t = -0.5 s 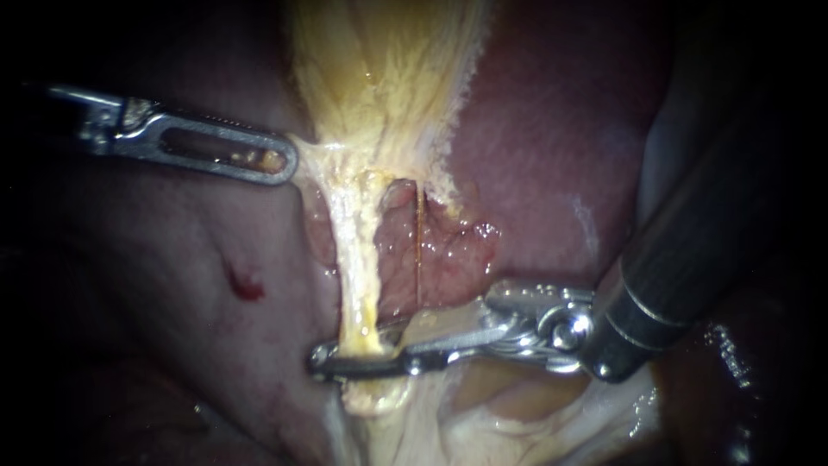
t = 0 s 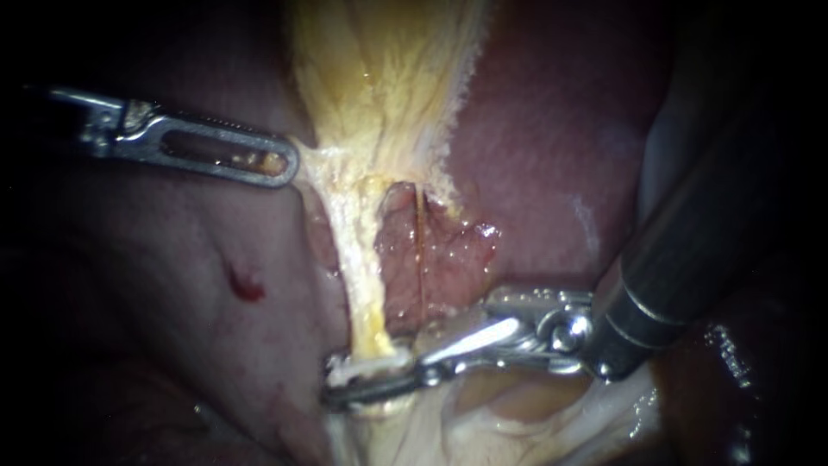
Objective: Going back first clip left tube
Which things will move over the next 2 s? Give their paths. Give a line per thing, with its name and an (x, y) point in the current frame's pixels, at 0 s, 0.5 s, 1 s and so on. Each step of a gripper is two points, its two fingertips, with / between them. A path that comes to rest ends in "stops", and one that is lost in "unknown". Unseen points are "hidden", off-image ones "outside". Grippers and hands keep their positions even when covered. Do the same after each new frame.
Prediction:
white surgical clip: (367, 368) (369, 351) (370, 335) stops
pale yellow cystic duct: (365, 287) (367, 282) (370, 277) (371, 276) (381, 276)
left gripper: (298, 163)/(295, 158) (299, 165)/(296, 160) (300, 168)/(297, 163) (300, 168)/(298, 163) (326, 184)/(323, 178)
right gripper: (329, 361)/(325, 401) (357, 328)/(352, 382) (385, 294)/(380, 362) (466, 234)/(471, 313) (485, 227)/(491, 308)

